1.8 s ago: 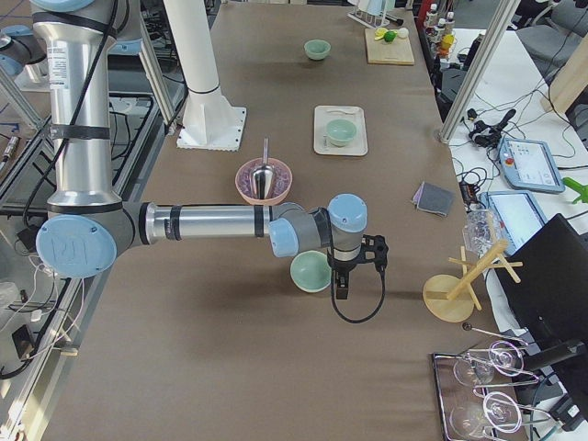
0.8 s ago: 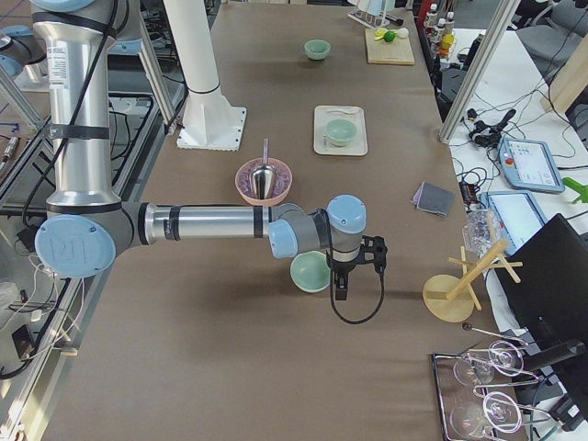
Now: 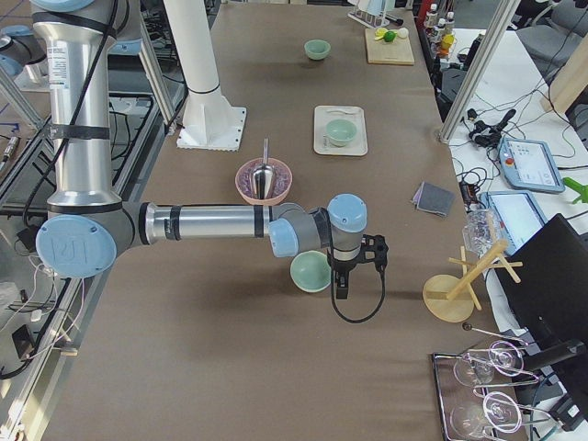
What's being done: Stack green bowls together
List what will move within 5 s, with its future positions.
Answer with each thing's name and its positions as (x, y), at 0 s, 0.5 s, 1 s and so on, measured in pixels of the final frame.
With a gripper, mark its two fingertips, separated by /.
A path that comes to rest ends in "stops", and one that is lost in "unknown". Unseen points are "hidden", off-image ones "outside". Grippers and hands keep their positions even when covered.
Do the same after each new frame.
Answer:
green bowl: (311, 272) (311, 272) (311, 272) (311, 272) (311, 273) (314, 265) (328, 233) (357, 177) (356, 137) (348, 125) (343, 128)
green bowl: (317, 50) (317, 50) (317, 50) (317, 50) (317, 50) (317, 50) (317, 50) (317, 51) (327, 56) (334, 61) (338, 65)
right gripper: (342, 299)/(342, 293) (340, 295)/(340, 290) (339, 292)/(339, 287) (331, 293)/(331, 287) (317, 299)/(317, 292) (316, 293)/(316, 287) (333, 259)/(333, 253) (359, 197)/(359, 192) (353, 154)/(353, 150) (343, 140)/(344, 136) (339, 140)/(340, 136)
left gripper: outside outside outside outside (322, 19)/(322, 17) (320, 25)/(320, 22) (318, 36)/(318, 32) (318, 44)/(318, 42) (327, 50)/(327, 48) (333, 55)/(333, 52) (335, 59)/(335, 56)

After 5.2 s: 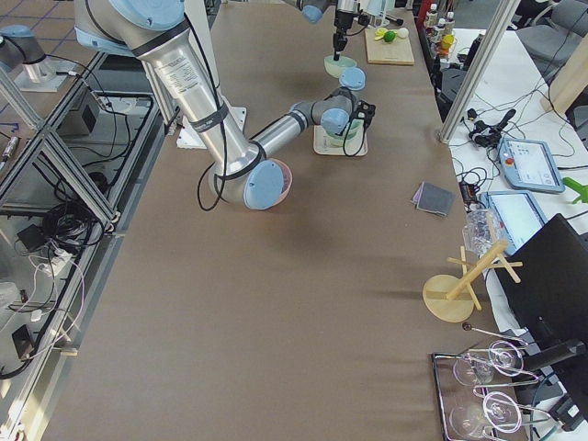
green bowl: (340, 67) (337, 83) (335, 101) (334, 119) (336, 121) (339, 122) stops
right gripper: (338, 140)/(339, 136) (348, 148)/(349, 144) (358, 164)/(358, 159) (365, 190)/(366, 186) (366, 195)/(367, 190) (367, 200)/(368, 195) (369, 208)/(369, 203) (370, 237)/(370, 232) (372, 266)/(372, 260) (374, 287)/(373, 280) (377, 302)/(376, 296)
left gripper: (336, 61)/(336, 58) (333, 77)/(333, 74) (330, 94)/(330, 91) (330, 110)/(330, 108) (334, 111)/(334, 108) (337, 112)/(337, 109) (339, 110)/(339, 106) (335, 83)/(335, 80) (330, 57)/(330, 53) (322, 34)/(322, 31) (312, 13)/(312, 11)

